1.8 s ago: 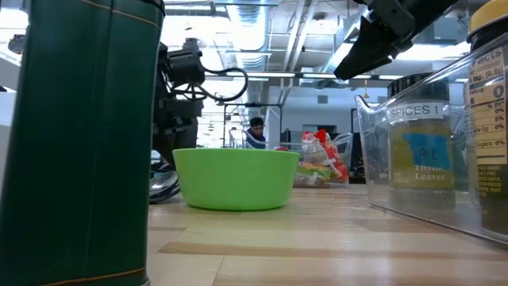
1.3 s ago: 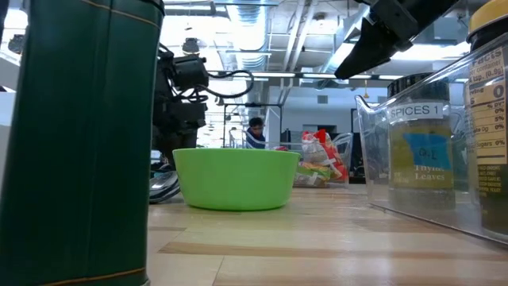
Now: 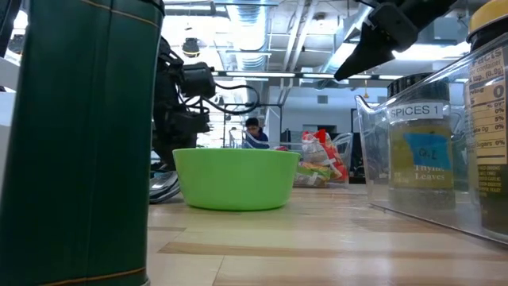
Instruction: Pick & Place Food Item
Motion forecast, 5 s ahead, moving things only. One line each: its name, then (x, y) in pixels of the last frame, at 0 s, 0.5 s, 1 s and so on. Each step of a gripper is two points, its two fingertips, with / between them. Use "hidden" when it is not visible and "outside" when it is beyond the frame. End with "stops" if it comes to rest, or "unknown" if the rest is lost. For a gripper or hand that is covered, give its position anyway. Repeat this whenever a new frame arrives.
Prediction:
robot's left gripper: (181, 170)/(177, 171) (183, 169)/(174, 172) (184, 162)/(175, 165) (181, 170)/(172, 173) (177, 176)/(167, 179) (174, 177)/(165, 180) (171, 178)/(162, 180) (169, 178)/(162, 180) (165, 179)/(164, 180) stops

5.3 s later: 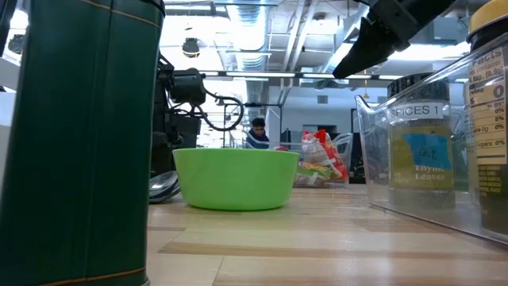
teal knife: hidden hidden hidden (189, 100) (173, 64) (149, 16) hidden hidden hidden hidden (6, 93)
robot's left gripper: (167, 179)/(166, 180) (169, 178)/(168, 179) (185, 144)/(185, 144) (194, 95)/(194, 95) (172, 61)/(171, 60) (124, 0)/outside outside outside outside outside outside
robot's right gripper: (334, 76)/(338, 78) (335, 76)/(338, 78) (334, 76)/(337, 77) (335, 76)/(338, 78) (335, 76)/(338, 78) (335, 76)/(338, 78) (335, 77)/(337, 77) (332, 78)/(334, 76) (325, 77)/(328, 74) (321, 72)/(324, 70) (321, 72)/(324, 71)

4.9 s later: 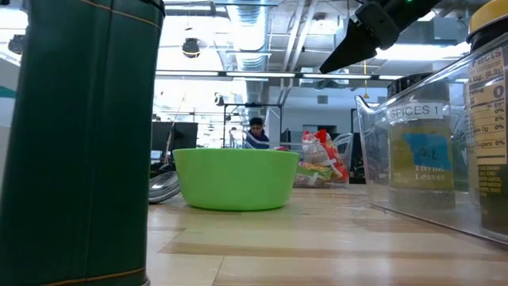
robot's left gripper: outside outside outside outside (18, 35)/(18, 35) outside outside outside outside outside outside

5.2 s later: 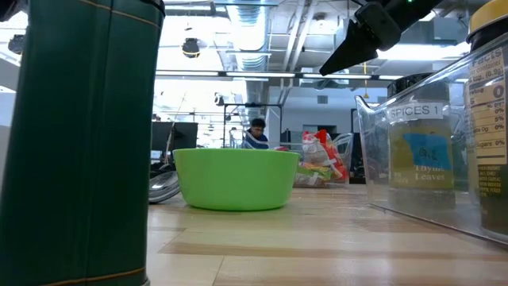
brown food packet: hidden hidden hidden hidden hidden hidden hidden (5, 60) (10, 40) hidden hidden
robot's right gripper: (321, 74)/(323, 73) (323, 75)/(324, 75) (323, 75)/(325, 75) (323, 75)/(325, 75) (323, 75)/(325, 75) (323, 75)/(325, 75) (323, 75)/(324, 75) (323, 75)/(324, 75) (323, 75)/(324, 75) (323, 74)/(324, 75) (310, 56)/(314, 61)

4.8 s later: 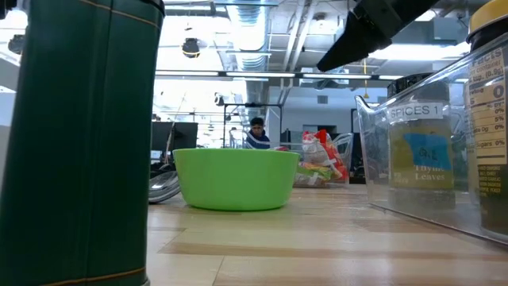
brown food packet: hidden (161, 41) (185, 60) (221, 67) (256, 73) (287, 77) (292, 75) stops
robot's left gripper: outside outside (197, 9)/(197, 9) (232, 24)/(232, 24) (261, 21)/(261, 21) (281, 22)/(281, 22) (284, 16)/(284, 16) (282, 14)/(282, 14) (281, 17)/(281, 17) (278, 23)/(278, 23) (277, 27)/(277, 27)
robot's right gripper: (318, 68)/(321, 70) (303, 45)/(309, 53) (299, 42)/(306, 51) (291, 45)/(291, 56) (296, 30)/(288, 50) (303, 17)/(290, 42) outside/(284, 27) outside/(278, 28) (280, 10)/(262, 41) (290, 13)/(271, 44) (288, 17)/(275, 37)

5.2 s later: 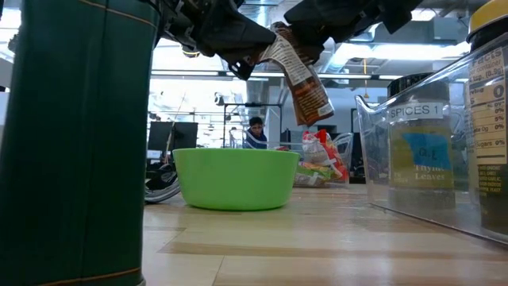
brown food packet: (295, 74) (297, 74) (299, 73) (297, 77) (303, 75) (316, 24) (432, 5) hidden hidden (468, 25) hidden
robot's left gripper: (275, 28)/(275, 28) (275, 32)/(275, 32) (275, 31)/(275, 31) (279, 35)/(274, 26) (263, 18)/(255, 0) (264, 23)/(261, 12) (264, 32)/(262, 22) (264, 30)/(263, 21) (268, 22)/(267, 13) (272, 12)/(271, 2) (272, 13)/(271, 3)
robot's right gripper: (287, 18)/(276, 37) (283, 23)/(278, 35) (281, 30)/(281, 31) (281, 42)/(281, 42) (288, 54)/(288, 54) outside outside outside outside outside outside

